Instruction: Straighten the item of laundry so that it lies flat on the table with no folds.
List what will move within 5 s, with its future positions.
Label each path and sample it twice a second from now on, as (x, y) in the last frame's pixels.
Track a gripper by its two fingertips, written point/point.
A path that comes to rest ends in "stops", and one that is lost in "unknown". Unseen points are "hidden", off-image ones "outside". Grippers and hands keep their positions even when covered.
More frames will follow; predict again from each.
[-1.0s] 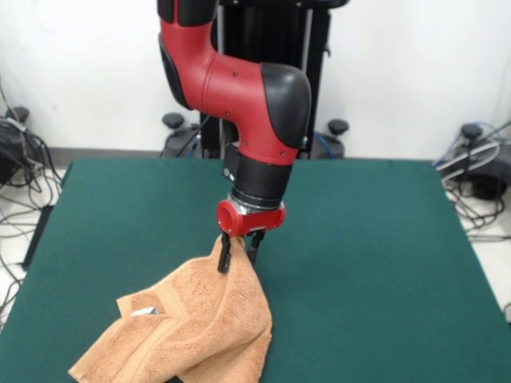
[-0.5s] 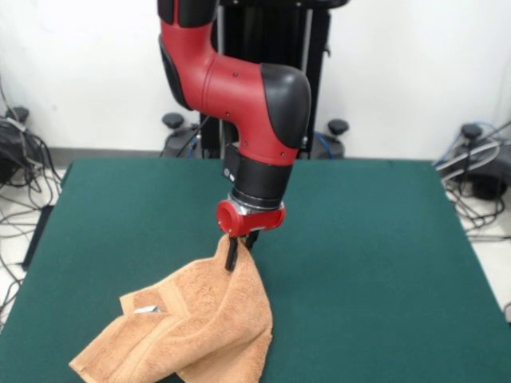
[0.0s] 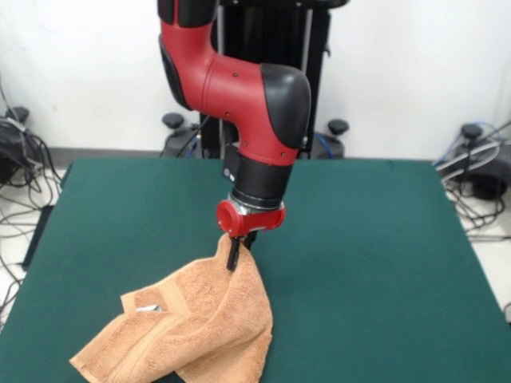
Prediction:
peach towel: (194, 330) (195, 328) (202, 320) (219, 305) (228, 294) (232, 284) (238, 264) (243, 252) (246, 249) (264, 239) (263, 236)
gripper: (241, 268)/(240, 268) (240, 267)/(240, 267) (242, 249)/(241, 249) (248, 230)/(247, 230) (254, 221)/(253, 221) (258, 214)/(258, 214) (265, 197)/(265, 197) (269, 186)/(269, 186) (274, 185)/(273, 185) (297, 181)/(297, 181) (287, 183)/(287, 183)

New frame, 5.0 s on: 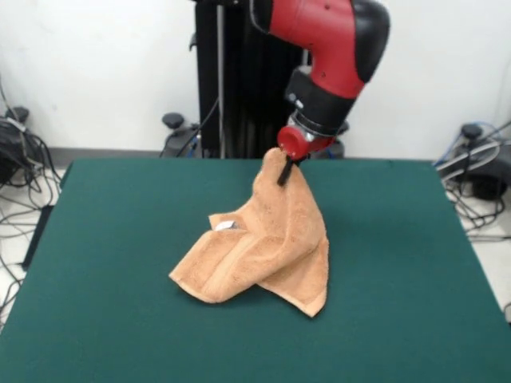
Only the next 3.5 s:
peach towel: (263, 236) (257, 240) (248, 245) (239, 247) (226, 249) (215, 242) (233, 201) (239, 192)
gripper: (287, 183)/(287, 183) (258, 189)/(257, 189) (234, 196)/(234, 196) (220, 199)/(220, 199) (213, 194)/(212, 194) (205, 174)/(204, 174) (220, 123)/(219, 123) (233, 105)/(232, 105)

